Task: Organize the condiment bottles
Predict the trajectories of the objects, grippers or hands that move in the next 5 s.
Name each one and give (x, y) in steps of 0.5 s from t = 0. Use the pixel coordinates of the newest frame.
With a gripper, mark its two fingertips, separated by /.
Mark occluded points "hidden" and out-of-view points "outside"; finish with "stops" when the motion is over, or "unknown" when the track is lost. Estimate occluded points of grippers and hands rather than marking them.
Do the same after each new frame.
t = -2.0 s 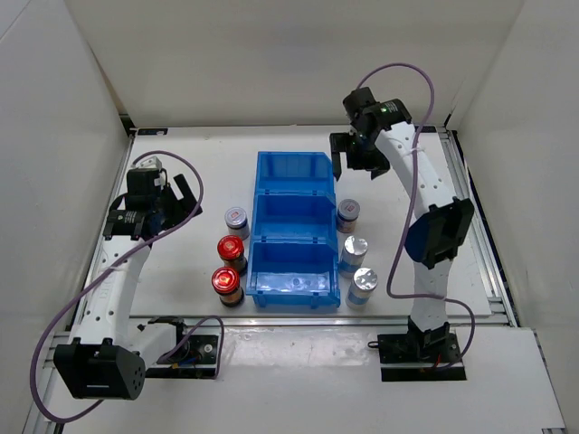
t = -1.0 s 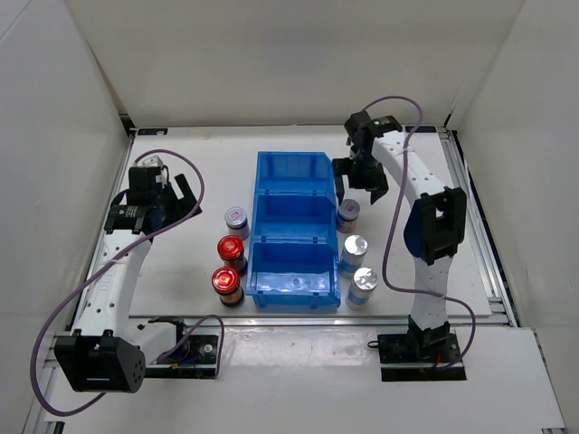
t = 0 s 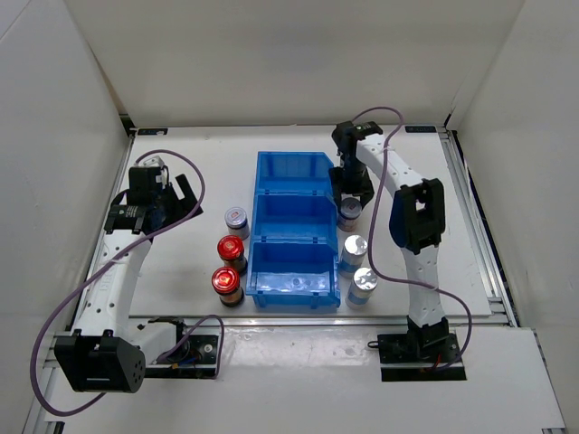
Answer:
small white-lidded jar: (349, 214) (338, 151) (324, 171) (318, 182) stops
small white-lidded jar: (237, 222) (237, 222) (237, 222) (237, 222) (237, 222) (237, 222) (237, 222) (237, 220) (232, 175) (252, 145) (271, 159)
robot's left gripper: (171, 222)/(200, 209) (171, 221)/(200, 208) (171, 221)/(200, 209) (176, 221)/(204, 209) (183, 214)/(211, 204) (217, 217)/(244, 212) (224, 218)/(251, 213) (227, 218)/(250, 213) (215, 201)/(235, 196) (242, 130)/(264, 127) (270, 169)/(290, 168)
robot's right gripper: (341, 211)/(361, 209) (330, 145)/(351, 145) (314, 167)/(334, 165) (306, 180)/(331, 177) (308, 157)/(337, 155) (350, 141)/(382, 146) (357, 147)/(389, 153) (362, 145)/(393, 152) (365, 145)/(395, 152) (364, 154)/(394, 161) (373, 160)/(405, 168)

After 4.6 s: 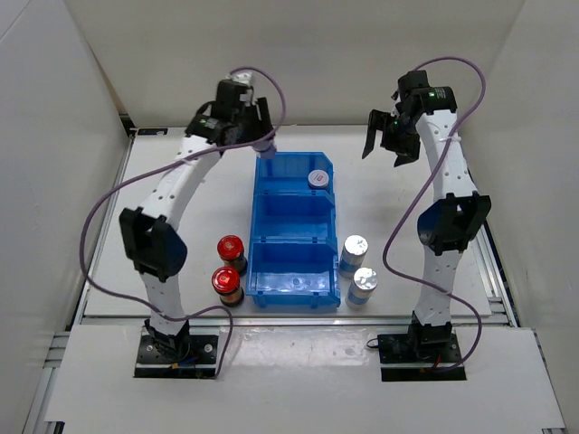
small white-lidded jar: (264, 144) (273, 162) (280, 177) stops
silver-capped shaker with blue label: (353, 255) (353, 255) (353, 255) (353, 255) (353, 255) (339, 237) (317, 211) stops
robot's left gripper: (252, 137)/(274, 134) (269, 169)/(289, 168) (267, 173)/(292, 171) (242, 135)/(270, 129) (215, 178)/(245, 174) (204, 186)/(235, 183) (202, 190)/(233, 187) (200, 196)/(231, 193) (200, 196)/(231, 193) (201, 200)/(232, 197) (201, 203)/(232, 200)
robot's right gripper: (365, 157)/(394, 164) (375, 162)/(407, 169) (375, 196)/(407, 204) (350, 245)/(382, 237) (347, 257)/(371, 250) (342, 236)/(363, 229) (312, 216)/(331, 207) (303, 217)/(331, 204) (331, 216)/(366, 205) (357, 280)/(391, 269) (354, 283)/(380, 274)

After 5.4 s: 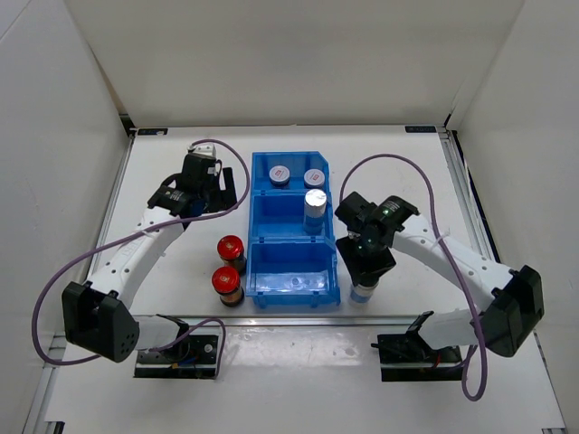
silver-capped shaker with blue label: (364, 285) (335, 201) (290, 205) (289, 211) (282, 212) stops
red-lidded sauce jar: (233, 254) (233, 254) (233, 254) (233, 254) (233, 254) (233, 254) (233, 254) (233, 254) (233, 254) (231, 250) (239, 213)
robot's left gripper: (201, 204)/(232, 200) (200, 205)/(231, 202) (199, 206)/(230, 203) (196, 210)/(227, 207) (198, 213)/(229, 210) (216, 230)/(246, 234) (220, 244)/(249, 251) (214, 250)/(244, 256) (215, 249)/(245, 253) (218, 246)/(242, 250) (218, 189)/(245, 194)
robot's right gripper: (356, 282)/(376, 274) (327, 197)/(350, 189) (280, 201)/(298, 189) (280, 209)/(298, 200) (269, 202)/(297, 190) (267, 178)/(297, 165) (261, 174)/(293, 161) (263, 174)/(294, 161) (263, 174)/(295, 161) (264, 179)/(295, 166) (271, 172)/(304, 159)

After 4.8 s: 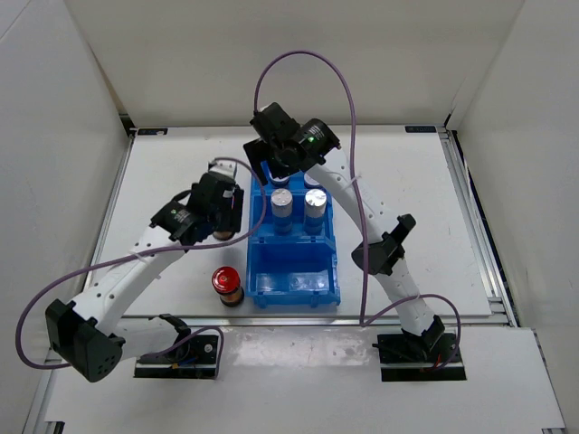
red-lidded sauce jar: (222, 222) (272, 203) (320, 233) (327, 245) (324, 252) (315, 257) (309, 261) stops
red-lidded sauce jar: (228, 286) (228, 286) (228, 286) (228, 286) (228, 286) (228, 286) (228, 286) (228, 286) (226, 286) (233, 266) (254, 248)
robot's left gripper: (209, 215)/(235, 219) (263, 194)/(286, 208) (314, 217)/(331, 236) (329, 240)/(344, 261) (318, 235)/(334, 257) (302, 246)/(317, 266) (300, 236)/(321, 259) (225, 243)/(259, 250) (212, 286)/(242, 286) (206, 263)/(232, 260) (245, 234)/(270, 240)
robot's right gripper: (265, 178)/(297, 165) (322, 154)/(359, 154) (376, 116)/(411, 132) (382, 112)/(415, 126) (371, 114)/(402, 127) (370, 118)/(401, 131) (366, 121)/(397, 134) (362, 142)/(392, 156) (357, 147)/(385, 161) (357, 150)/(385, 165) (357, 155)/(385, 170)

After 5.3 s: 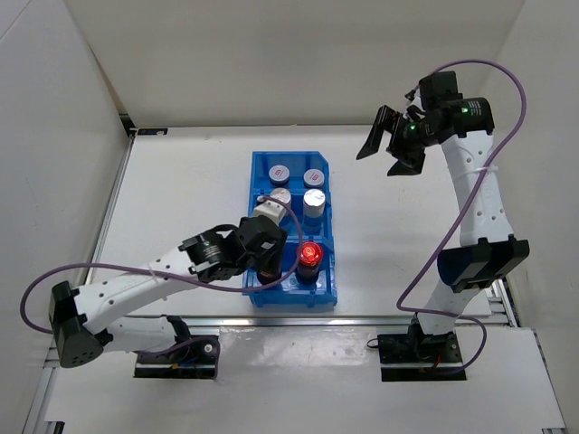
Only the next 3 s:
robot's left gripper: (258, 250)/(279, 258) (266, 250)/(291, 260) (248, 211)/(282, 219) (158, 207)/(191, 193) (142, 214)/(173, 197) (148, 218)/(176, 199) (141, 226)/(168, 206)
robot's right gripper: (359, 157)/(387, 172) (355, 161)/(383, 176) (355, 163)/(383, 176) (363, 147)/(392, 159) (368, 148)/(400, 158) (377, 161)/(410, 170) (379, 174)/(413, 181)

